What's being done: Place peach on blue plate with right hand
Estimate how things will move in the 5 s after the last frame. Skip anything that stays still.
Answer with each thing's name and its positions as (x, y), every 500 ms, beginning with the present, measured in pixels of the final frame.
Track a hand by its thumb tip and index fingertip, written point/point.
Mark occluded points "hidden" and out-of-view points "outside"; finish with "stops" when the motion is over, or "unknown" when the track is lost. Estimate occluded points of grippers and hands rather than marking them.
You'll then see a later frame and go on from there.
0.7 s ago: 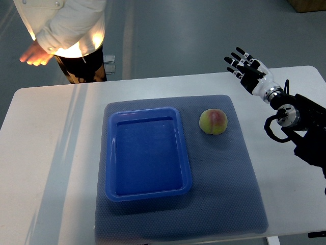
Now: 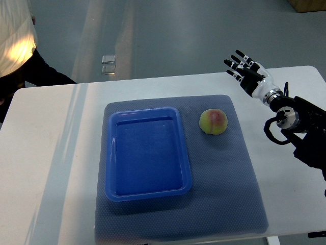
yellow-red peach: (213, 121) (213, 121) (213, 121) (213, 121) (213, 121) (213, 121) (213, 121) (213, 121) (213, 121) (213, 121) (208, 116)
right robot hand: (237, 70)/(225, 61) (237, 70)/(225, 61) (238, 67)/(227, 59) (240, 65)/(230, 56) (240, 66)/(229, 57) (229, 81)/(218, 61) (215, 100)/(203, 67) (221, 124)/(197, 95) (225, 133)/(200, 105) (222, 134)/(198, 108) (216, 128)/(194, 107)

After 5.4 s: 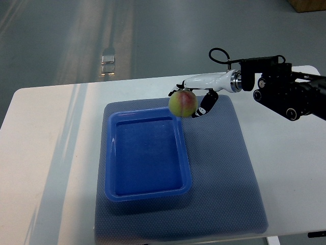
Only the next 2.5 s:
yellow-red peach: (183, 104) (140, 129) (144, 140) stops
right robot hand: (192, 116)/(169, 95) (152, 140)/(124, 120) (159, 138)/(129, 115) (183, 94)/(169, 59) (213, 84)/(201, 62) (239, 75)/(230, 65)

